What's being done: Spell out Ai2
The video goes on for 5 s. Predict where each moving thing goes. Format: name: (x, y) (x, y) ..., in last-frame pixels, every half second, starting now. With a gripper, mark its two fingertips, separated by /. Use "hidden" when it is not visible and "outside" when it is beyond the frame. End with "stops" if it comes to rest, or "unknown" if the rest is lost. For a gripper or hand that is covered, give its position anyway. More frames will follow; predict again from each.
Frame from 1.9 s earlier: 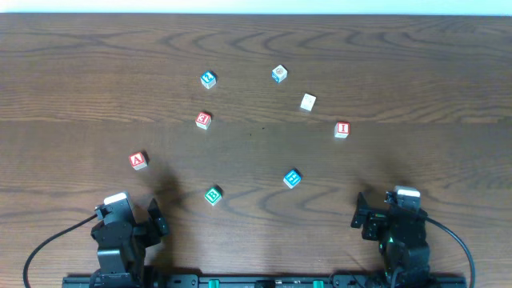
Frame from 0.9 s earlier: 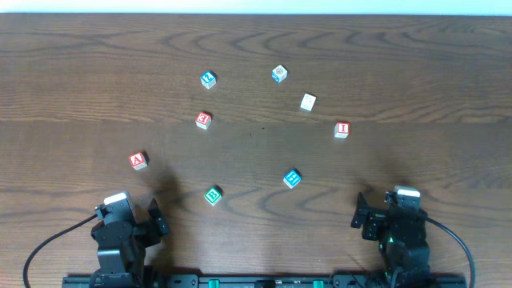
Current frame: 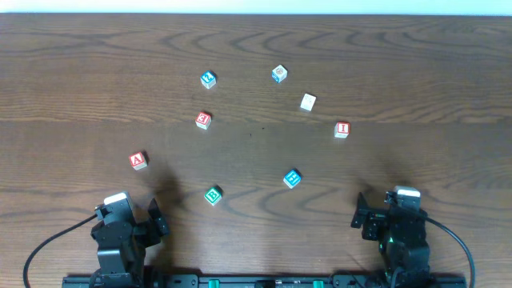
robot's right gripper: (361, 194)/(402, 199) (359, 180)/(399, 185) (355, 164)/(387, 167) (338, 134)/(371, 139) (326, 98)/(362, 101) (322, 118)/(353, 120) (325, 130)/(350, 131) (332, 128)/(347, 129) (335, 128)/(344, 128) (329, 114)/(338, 115) (265, 90)/(274, 90)

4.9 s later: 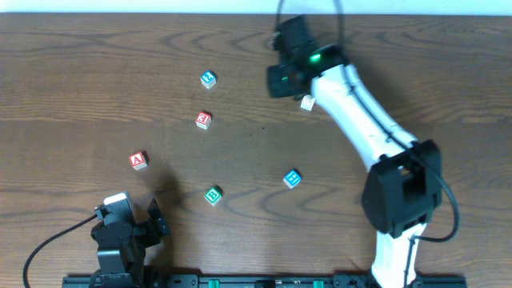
red letter I block: hidden (263, 114) (264, 119) (264, 124) stops
robot's right gripper: (272, 87)/(282, 86) (263, 107)/(272, 108) (260, 119)/(269, 120) (260, 123)/(269, 124) (260, 123)/(269, 124) (257, 123)/(272, 125) (244, 99)/(265, 99) (221, 78)/(251, 56) (209, 83)/(236, 58) (190, 73)/(215, 48) (194, 89)/(217, 67)

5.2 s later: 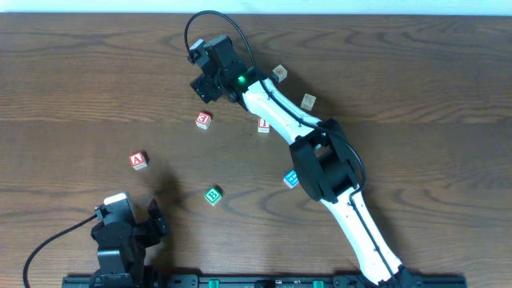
blue number 2 block: hidden hidden hidden hidden hidden hidden (286, 118) hidden hidden hidden (279, 128)
robot's right gripper: (196, 87)/(216, 67) (202, 85)/(218, 70) (204, 83)/(216, 72) (208, 82)/(214, 76) (211, 79)/(217, 73) (279, 68)/(289, 65) (282, 117)/(290, 116) (279, 123)/(287, 122) (276, 123)/(285, 122) (276, 124)/(285, 124) (272, 125)/(288, 125)

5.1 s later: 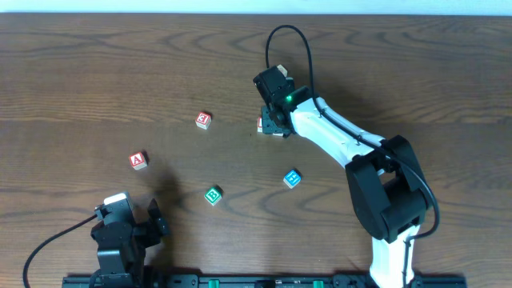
robot's left gripper: (114, 214)/(153, 202) (114, 214)/(153, 202) (114, 214)/(153, 202) (114, 214)/(153, 202) (121, 206)/(158, 195) (124, 189)/(158, 176) (120, 170)/(155, 152) (121, 164)/(155, 148) (122, 160)/(155, 141) (123, 169)/(152, 148) (124, 171)/(151, 146)
robot's right gripper: (272, 122)/(289, 121) (289, 104)/(289, 104) (320, 99)/(330, 99) (314, 91)/(353, 90) (315, 97)/(354, 96) (314, 95)/(353, 94) (314, 92)/(353, 91) stops

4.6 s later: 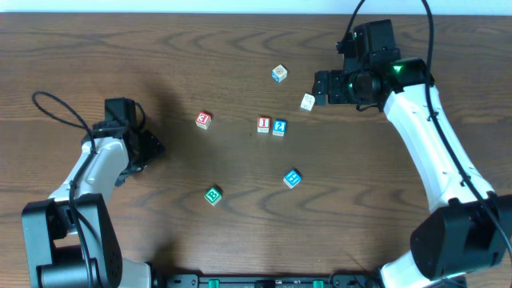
robot's left gripper: (123, 172)/(152, 150) (126, 172)/(151, 149) (132, 167)/(146, 154) (135, 164)/(143, 157) (133, 146)/(142, 142) (219, 98)/(229, 101) (233, 119)/(242, 121) (239, 120)/(248, 122) (243, 121)/(252, 122) (241, 124)/(250, 125) (242, 126)/(251, 126)
robot's right gripper: (314, 91)/(352, 90) (314, 90)/(352, 89) (314, 90)/(352, 89) (314, 90)/(352, 89) (313, 83)/(351, 82) (327, 73)/(366, 75) (334, 72)/(373, 75) stops

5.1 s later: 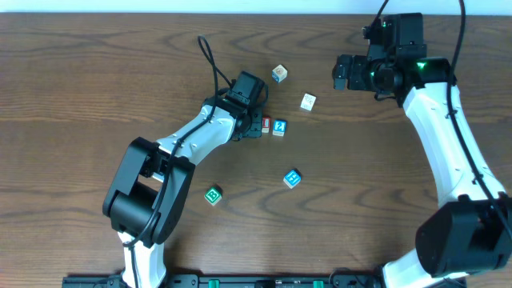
robot's left gripper: (243, 126)/(252, 127) (242, 126)/(254, 126) (242, 114)/(257, 114) (216, 86)/(216, 85) (224, 117)/(225, 116) (230, 118)/(231, 118) (236, 120)/(236, 120) (239, 119)/(240, 119) (241, 120)/(241, 119) stops
robot's right gripper: (333, 72)/(372, 75) (333, 72)/(372, 75) (333, 72)/(372, 75) (322, 100)/(322, 100) (296, 130)/(296, 130) (292, 131)/(292, 131) (290, 130)/(290, 130) (286, 128)/(286, 128) (280, 130)/(280, 130) stops

